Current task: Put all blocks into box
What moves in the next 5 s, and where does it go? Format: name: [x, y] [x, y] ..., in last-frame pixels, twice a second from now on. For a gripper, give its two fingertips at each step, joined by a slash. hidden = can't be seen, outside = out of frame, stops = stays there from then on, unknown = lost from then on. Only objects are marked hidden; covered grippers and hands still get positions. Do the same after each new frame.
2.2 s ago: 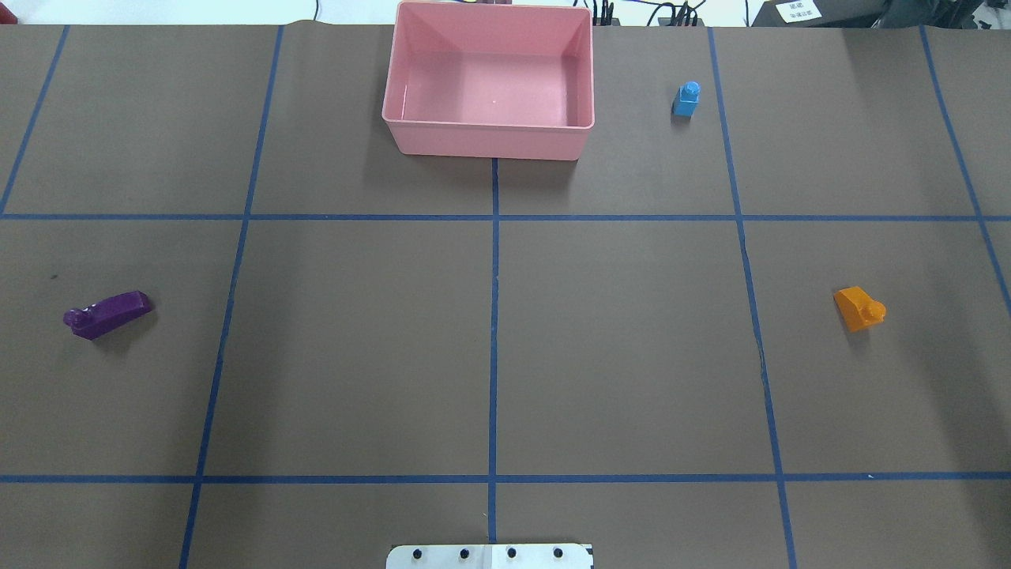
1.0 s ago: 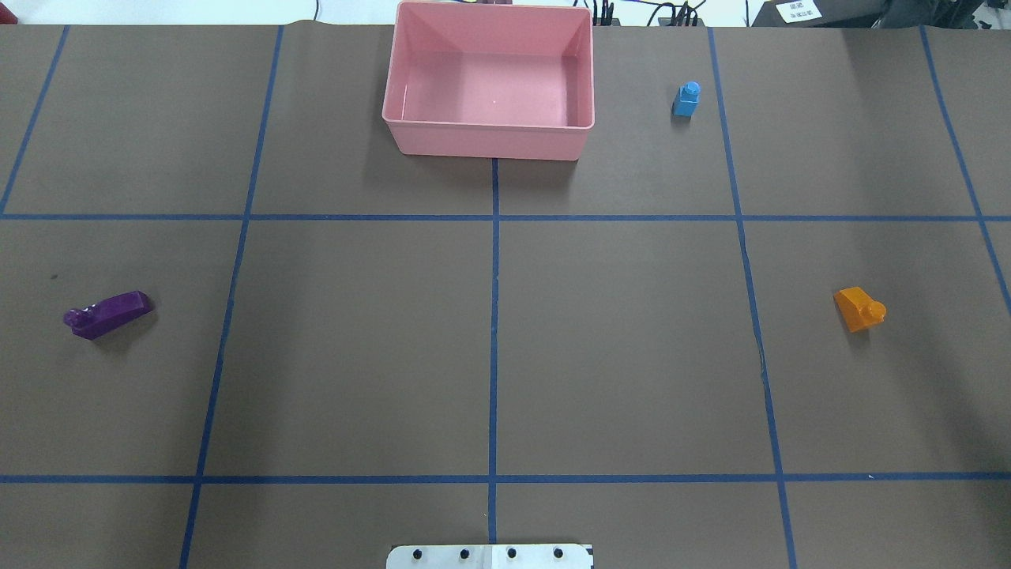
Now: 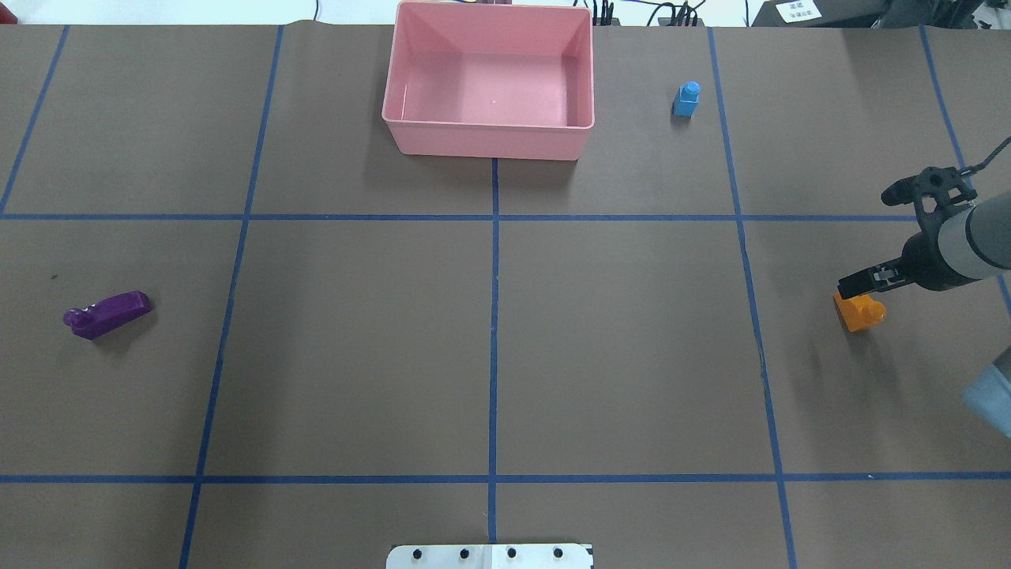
orange block: [859, 308] [859, 308] [855, 308] [844, 273] [763, 177] [667, 71] hidden [566, 49] hidden hidden hidden
robot's right gripper: [846, 292]/[903, 277] [845, 309]/[898, 295] [846, 314]/[878, 305] [843, 284]/[864, 278] [761, 178]/[784, 174] [652, 69]/[676, 68] [589, 29]/[611, 29] [557, 62]/[578, 61] [547, 85]/[569, 84] [528, 79]/[582, 75] [516, 27]/[578, 25]

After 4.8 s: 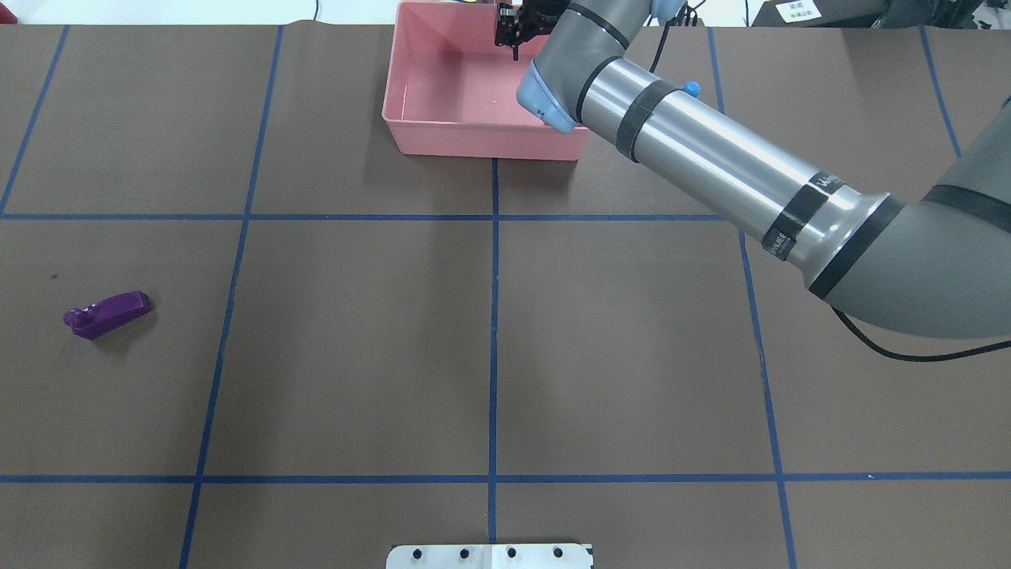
purple block: [107, 315] [107, 315] [107, 315] [107, 315] [107, 315] [107, 315] [107, 315] [107, 310] [105, 306] [114, 271] [162, 203]
robot's left gripper: outside outside outside outside outside/[16, 345] [34, 284]/[54, 335] [64, 289]/[81, 334] [76, 305]/[85, 329] [80, 310]/[86, 328] [77, 281]/[92, 293] [141, 223]/[162, 225]
robot's right gripper: [519, 55]/[575, 52] [545, 19]/[611, 16] [663, 88]/[732, 79] [766, 166]/[839, 154] [826, 220]/[900, 207] [844, 244]/[915, 231] [844, 245]/[915, 232] [844, 245]/[915, 232] [842, 244]/[912, 232] [831, 238]/[901, 225] [802, 215]/[869, 203]

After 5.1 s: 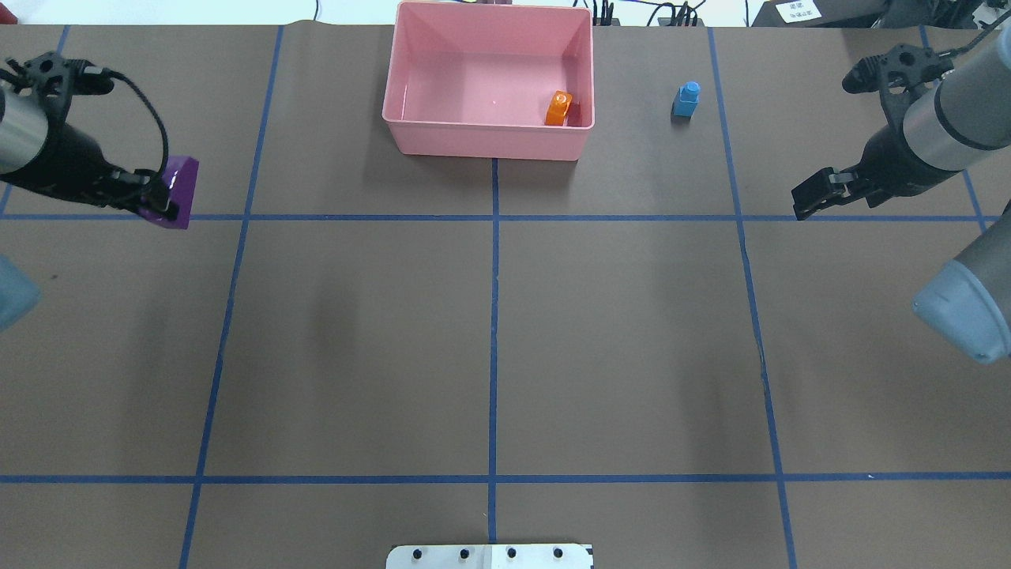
purple block: [171, 193] [261, 110] [365, 60] hidden [443, 108] stops
small blue block: [686, 100] [686, 100] [686, 100] [686, 100] [686, 100] [686, 100] [686, 100] [686, 100] [685, 96] [684, 77] [683, 58]
robot's left gripper: [151, 212]/[173, 213] [244, 122]/[267, 122] [353, 65]/[377, 65] [406, 68]/[428, 69] [411, 69]/[455, 72] [360, 90]/[420, 97] [202, 174]/[260, 194] [163, 194]/[221, 217] stops
robot's right gripper: [800, 213]/[867, 201] [785, 201]/[852, 189] [772, 186]/[838, 174] [769, 181]/[834, 170] [766, 179]/[831, 167] [740, 145]/[800, 132] [714, 112]/[767, 95] [695, 99]/[747, 92] [675, 107]/[725, 107] [670, 108]/[710, 109] [675, 86]/[694, 87]

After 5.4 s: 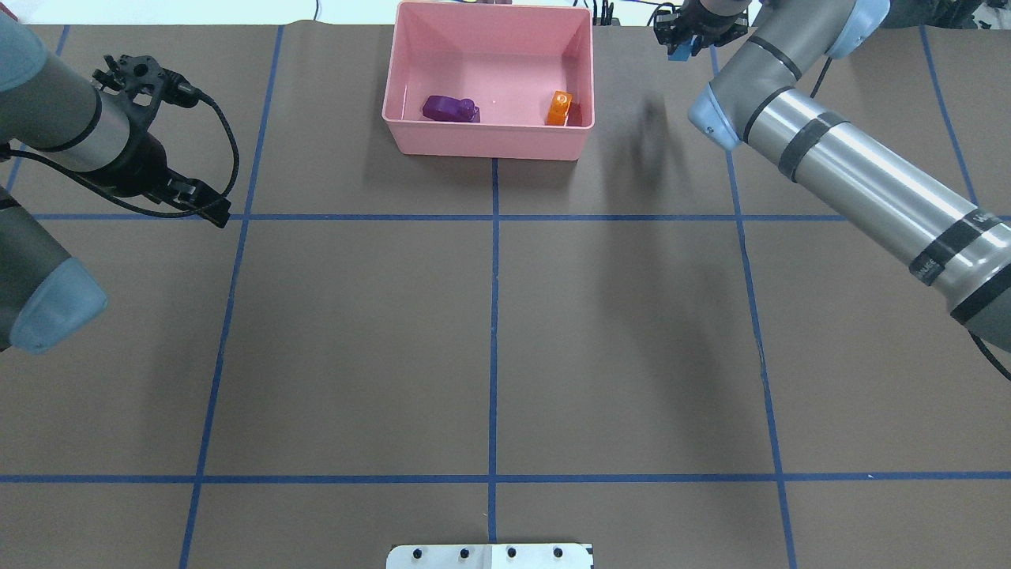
small blue block: [682, 44] [609, 25] [539, 24] [504, 54] hidden hidden hidden hidden [510, 119] stops
robot's left gripper: [163, 197]/[222, 220] [159, 201]/[218, 221] [159, 201]/[219, 220] [162, 204]/[223, 223] [162, 205]/[222, 223] [106, 232]/[169, 251] outside/[44, 315] outside outside outside outside
robot's right gripper: [670, 47]/[690, 48] outside [523, 30]/[545, 34] [492, 73]/[512, 77] [473, 77]/[522, 84] [467, 51]/[527, 59] [518, 75]/[586, 80] [631, 154]/[705, 154] [718, 223]/[796, 220] [748, 276]/[824, 266] [772, 295]/[847, 278]

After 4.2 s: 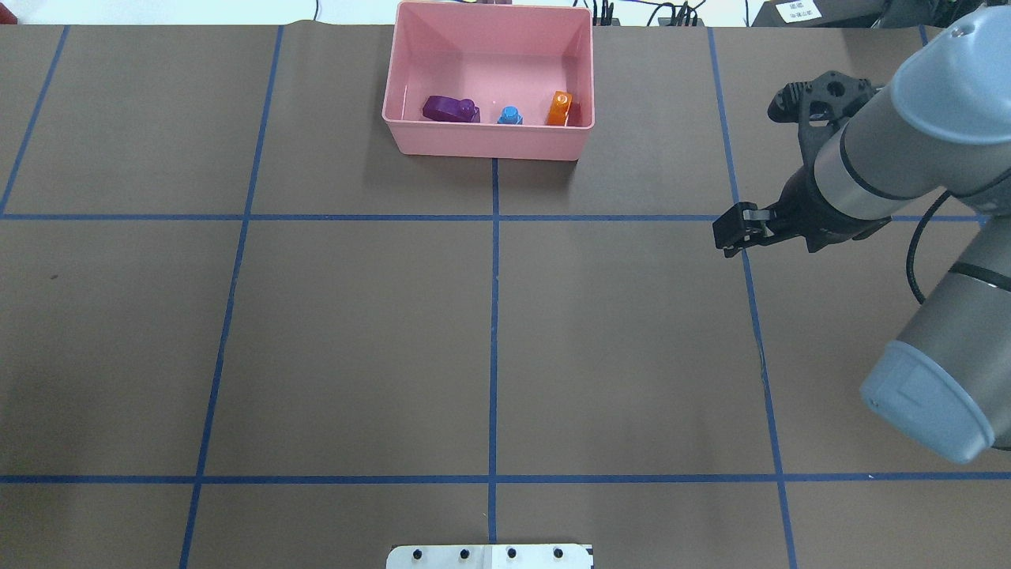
long blue block: hidden hidden hidden hidden hidden hidden hidden hidden hidden [6, 523] [93, 415]
robot's left gripper: outside outside outside outside outside outside outside outside outside outside [81, 396]/[99, 388]
robot's right gripper: [729, 250]/[806, 244] [763, 288]/[838, 274] stops

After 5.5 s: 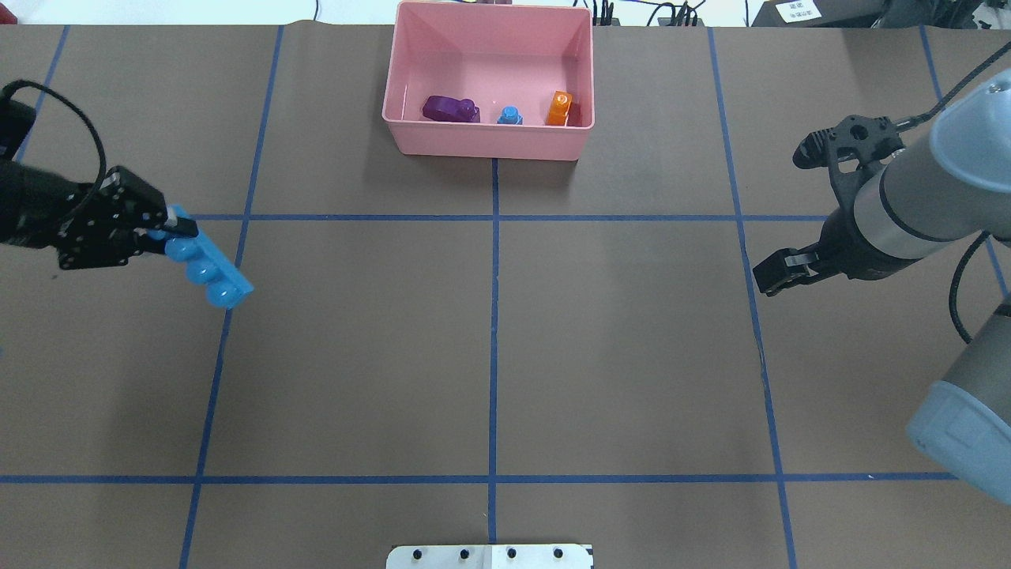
long blue block: [202, 258] [326, 98] [384, 69] [430, 64] [462, 62] [452, 70] hidden [450, 71] stops
robot's left gripper: [184, 244]/[198, 227] [303, 91]/[316, 65] [404, 20]/outside [429, 55]/[434, 33] [439, 63]/[441, 42] [460, 85]/[471, 44] [445, 134]/[478, 83] [316, 214]/[375, 185] [160, 281]/[230, 279] [68, 277]/[135, 296] [46, 272]/[112, 294]
robot's right gripper: [769, 288]/[844, 271] [770, 285]/[845, 268] [789, 272]/[863, 251] [829, 265]/[900, 239] [859, 266]/[928, 238] [867, 266]/[935, 237] [907, 271]/[974, 240] [970, 312]/outside outside outside outside

